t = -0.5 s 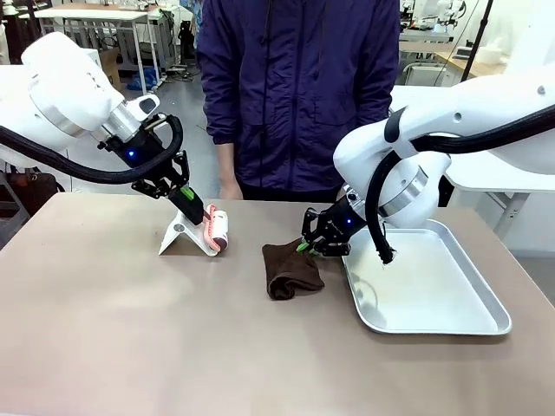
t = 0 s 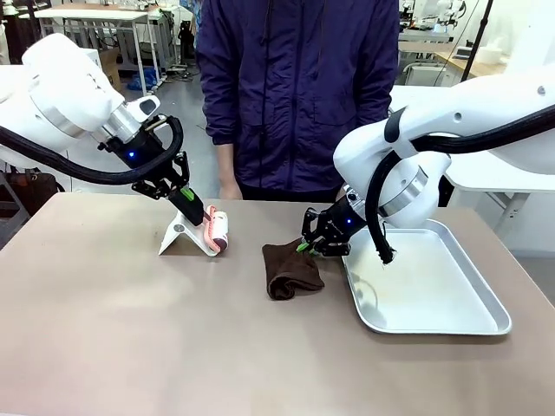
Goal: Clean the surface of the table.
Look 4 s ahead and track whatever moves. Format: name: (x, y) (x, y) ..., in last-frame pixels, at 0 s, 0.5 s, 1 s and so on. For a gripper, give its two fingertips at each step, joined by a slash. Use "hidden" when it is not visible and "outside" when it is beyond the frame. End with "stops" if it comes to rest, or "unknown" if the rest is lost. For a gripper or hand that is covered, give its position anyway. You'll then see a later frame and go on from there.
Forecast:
pink lint roller with black handle: (203, 219) (202, 218) (201, 218) (207, 220) (214, 222) (223, 226) (234, 230) stops
robot's left gripper: (193, 200)/(185, 204) (194, 196)/(186, 199) (192, 198)/(184, 201) (194, 196)/(181, 202) (191, 199)/(169, 206) (194, 190)/(159, 202) (190, 181)/(156, 196) (139, 179)/(115, 205) (73, 175)/(74, 212)
robot's right gripper: (302, 255)/(299, 252) (302, 255)/(299, 252) (302, 255)/(299, 252) (306, 258)/(297, 248) (311, 262)/(294, 244) (318, 265)/(293, 239) (318, 243)/(295, 212) (380, 212)/(370, 164) (435, 222)/(434, 173)

